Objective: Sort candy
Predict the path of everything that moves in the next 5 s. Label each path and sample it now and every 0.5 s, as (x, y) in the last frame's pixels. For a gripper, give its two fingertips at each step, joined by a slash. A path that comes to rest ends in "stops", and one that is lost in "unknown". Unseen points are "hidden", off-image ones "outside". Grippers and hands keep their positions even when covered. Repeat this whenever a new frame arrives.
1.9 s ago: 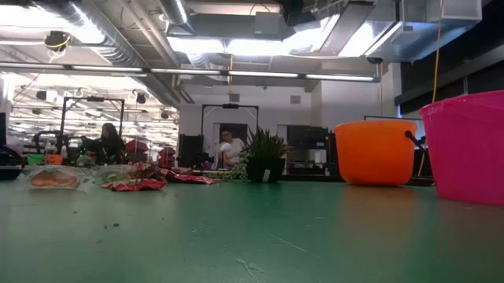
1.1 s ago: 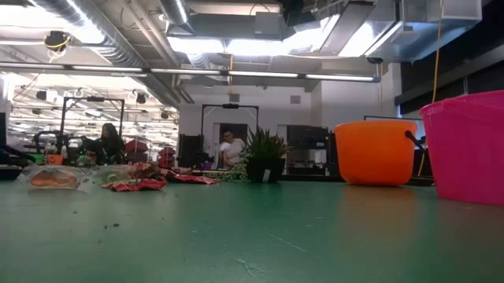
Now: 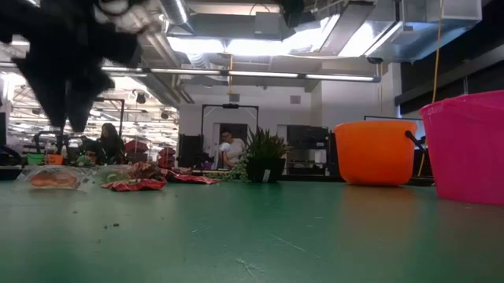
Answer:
orange candy in clear wrapper: (54, 178) (54, 178) (49, 178) (93, 137) (137, 54) hidden hidden hidden hidden hidden (468, 49)
robot's left gripper: (79, 134)/(60, 129) (88, 168)/(74, 166) (76, 187)/(60, 191) (105, 162)/(104, 162) (153, 52)/(152, 52) outside outside outside outside outside outside
robot's right gripper: outside outside outside outside outside outside outside outside outside outside (498, 59)/(498, 59)

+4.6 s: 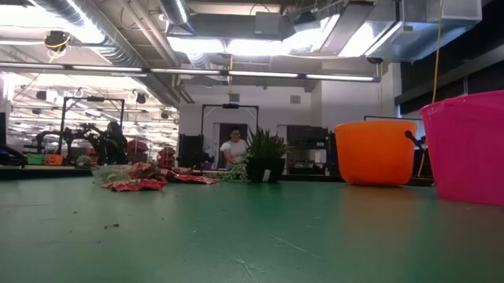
robot's left gripper: outside outside outside outside (122, 27)/(119, 16) (126, 108)/(126, 103) (128, 183)/(129, 182) (129, 193)/(129, 193) (145, 88)/(145, 88) (147, 86)/(144, 83) (142, 192)/(130, 197)
robot's right gripper: outside outside (458, 56)/(455, 68) outside/(291, 10) (204, 91)/(216, 103) (223, 29)/(232, 45) outside outside outside outside outside

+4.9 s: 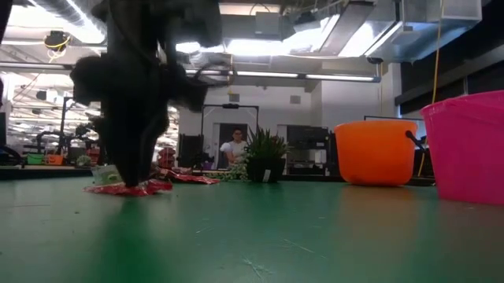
red candy packet: (130, 188) (131, 186) (166, 102) hidden (218, 7) (263, 28) (308, 49) (343, 66) hidden hidden hidden
robot's left gripper: (145, 182)/(134, 185) (145, 190)/(140, 194) (192, 54)/(192, 54) outside outside outside outside outside outside (144, 103)/(147, 100) (142, 154)/(142, 156)
robot's right gripper: outside outside outside outside outside/(212, 4) outside (279, 14)/(279, 14) (348, 85)/(349, 85) (340, 90)/(353, 94) (296, 5)/(302, 20) outside

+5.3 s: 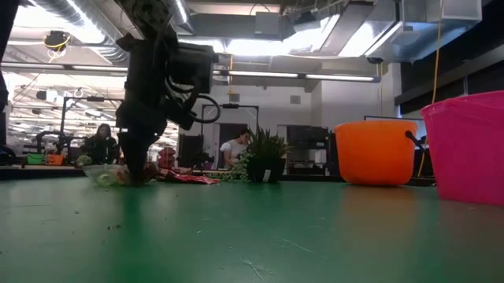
red-brown candy packet: (138, 175) (146, 156) hidden hidden hidden hidden hidden hidden hidden hidden hidden
green candy in clear wrapper: (106, 175) (102, 176) (102, 176) (102, 176) (102, 176) (102, 176) (102, 176) (102, 176) (102, 176) (124, 155) hidden
robot's left gripper: (138, 174)/(137, 178) (149, 157)/(149, 157) outside outside outside (100, 32)/(88, 20) (107, 137)/(98, 135) (108, 169)/(103, 169) (105, 176)/(101, 177) (109, 171)/(109, 171) (188, 61)/(188, 61)
robot's right gripper: outside outside outside outside outside outside outside outside/(307, 0) outside outside outside

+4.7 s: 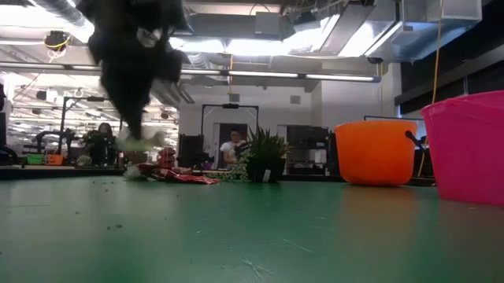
green candy in clear wrapper: (139, 141) hidden hidden hidden hidden (433, 6) hidden hidden hidden hidden hidden
robot's left gripper: (139, 140)/(139, 140) (207, 11)/(207, 11) outside outside outside outside outside (144, 26)/(145, 15) (160, 97)/(163, 93) (160, 145)/(166, 149) (148, 168)/(149, 177)
robot's right gripper: outside outside outside outside outside outside (500, 66)/(499, 66) outside/(502, 86) (413, 14)/(409, 31) outside outside

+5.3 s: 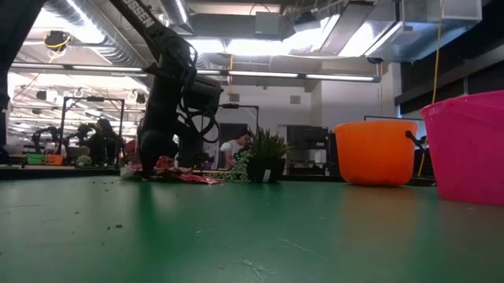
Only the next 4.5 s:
red candy packet: (154, 167) (152, 145) (191, 53) (152, 121) (113, 189) (113, 189) (113, 189) (143, 185) (189, 144) (237, 86)
robot's left gripper: (147, 170)/(148, 175) (157, 127)/(157, 127) (195, 27)/(195, 27) (203, 14)/(203, 14) (199, 22)/(199, 22) (157, 100)/(154, 96) (130, 171)/(105, 163) (135, 202)/(116, 207) (182, 154)/(182, 154) (238, 85)/(238, 85)
robot's right gripper: outside outside outside/(285, 2) (218, 5)/(219, 29) (213, 70)/(218, 87) (248, 65)/(249, 75) (265, 49)/(264, 60) (283, 50)/(280, 62) (310, 14)/(301, 32) (288, 20)/(280, 41)

